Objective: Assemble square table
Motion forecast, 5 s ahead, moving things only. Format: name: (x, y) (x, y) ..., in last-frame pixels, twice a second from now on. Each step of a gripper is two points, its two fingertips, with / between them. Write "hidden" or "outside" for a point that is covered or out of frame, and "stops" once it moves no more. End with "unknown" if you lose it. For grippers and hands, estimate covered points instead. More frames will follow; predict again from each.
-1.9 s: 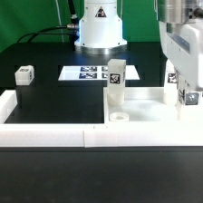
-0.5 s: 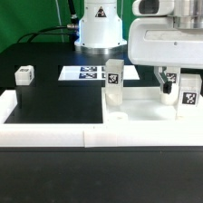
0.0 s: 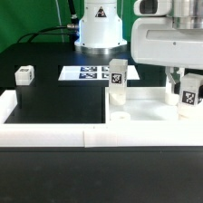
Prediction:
white table leg: (190, 99) (186, 101) (187, 101) (188, 101) (188, 101) (185, 101) (187, 101) (190, 102) stops
gripper: (183, 94)/(201, 97) (179, 94)/(188, 99) (181, 92)/(184, 102) (178, 95)/outside (165, 98)/outside (175, 97)/(194, 99) (177, 96)/(185, 102) (186, 93)/(182, 101) (190, 90)/(196, 104) (184, 92)/outside (172, 101)/outside

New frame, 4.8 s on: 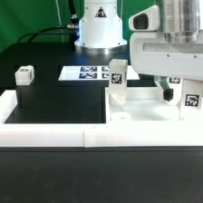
white square tabletop: (153, 109) (151, 108) (150, 107) (148, 105) (146, 106) (145, 107) stops
white table leg: (118, 82) (118, 79) (118, 77) (118, 75) (118, 76) (118, 77) stops
white table leg: (191, 101) (189, 101) (186, 101) (183, 101) (181, 101) (179, 101) (177, 101) stops
gripper: (172, 100)/outside (182, 102)/(198, 105) (181, 101)/(190, 106) (184, 100)/(182, 106) (179, 99)/(175, 106) (182, 95)/(173, 111) (194, 60)/(186, 71) (193, 58)/(185, 69) (191, 59)/(184, 69) (143, 36)/(148, 37) (134, 39)/(153, 38)

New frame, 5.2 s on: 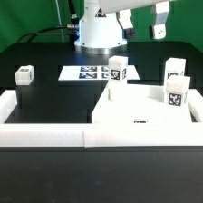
white table leg: (25, 75) (25, 75) (25, 75) (25, 75) (25, 75) (25, 75) (25, 75) (25, 75) (25, 73) (24, 64) (20, 56)
gripper: (132, 39)/(155, 38) (65, 46)/(93, 43) (24, 58)/(55, 57) (27, 60)/(58, 59) outside/(27, 71) (4, 72)/(31, 70) (15, 75)/(40, 74) (12, 77)/(34, 76) (17, 77)/(28, 76) (17, 76)/(28, 76) (10, 50)/(22, 49)

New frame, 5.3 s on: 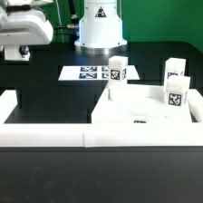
white table leg: (17, 52) (37, 47) (45, 55) (83, 56) (105, 60) (115, 75) (115, 81) (113, 84) (112, 88) (112, 91) (108, 92)
gripper: (12, 53)/(25, 53) (29, 46)/(44, 47) (36, 49)/(51, 51) (96, 46)/(114, 47) (95, 48)/(112, 49) (108, 67)/(125, 68) (109, 73)/(127, 75) (106, 73)/(123, 75) (104, 77)/(121, 79) (106, 81)/(124, 84) (96, 80)/(134, 85)

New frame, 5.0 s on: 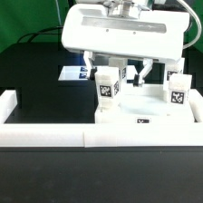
white table leg: (118, 77) (118, 77) (118, 77) (118, 77) (118, 77) (118, 77) (108, 78) (105, 79) stops
white table leg: (173, 79) (173, 79) (173, 79) (173, 79) (173, 79) (174, 79) (161, 77) (158, 76) stops
white table leg: (179, 99) (179, 99) (179, 99) (179, 99) (179, 99) (180, 99) (180, 95) (181, 93) stops
white table leg: (108, 92) (108, 92) (108, 92) (108, 92) (109, 92) (111, 91) (113, 92) (116, 92) (114, 94) stops
gripper: (96, 80)/(134, 85) (96, 79)/(134, 85) (90, 60)/(129, 58) (94, 77)/(133, 77) (95, 86)/(133, 88) (105, 87)/(122, 88) (108, 88)/(121, 91) (113, 87)/(119, 93) (114, 89)/(112, 94) (116, 87)/(131, 97) (102, 89)/(133, 95)

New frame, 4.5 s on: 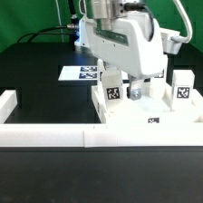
white square tabletop: (144, 106) (144, 106) (144, 106) (145, 106) (144, 106) (144, 107) (144, 107) (144, 107) (146, 107) (150, 109) (153, 109)
white table leg: (105, 80) (105, 80) (105, 80) (105, 80) (103, 81) (103, 81) (103, 81) (103, 81) (105, 81) (113, 82) (118, 82)
white table leg: (159, 76) (159, 76) (158, 76) (158, 76) (154, 76) (154, 76) (154, 76) (154, 76) (158, 77) (169, 80) (175, 81)
white table leg: (182, 94) (182, 94) (183, 94) (184, 93) (183, 93) (184, 93) (184, 93) (184, 93) (185, 95) (189, 99) (192, 101)
white table leg: (113, 94) (113, 94) (115, 94) (119, 95) (120, 96) (121, 97) (121, 97) (121, 97) (118, 97) (119, 98) (120, 99)
gripper: (116, 87)/(131, 97) (102, 89)/(133, 95) (103, 91)/(132, 94) (111, 92)/(123, 95) (114, 91)/(115, 97) (114, 90)/(122, 99) (110, 90)/(137, 95) (106, 93)/(137, 94) (113, 93)/(127, 95) (118, 93)/(121, 99) (120, 93)/(120, 101)

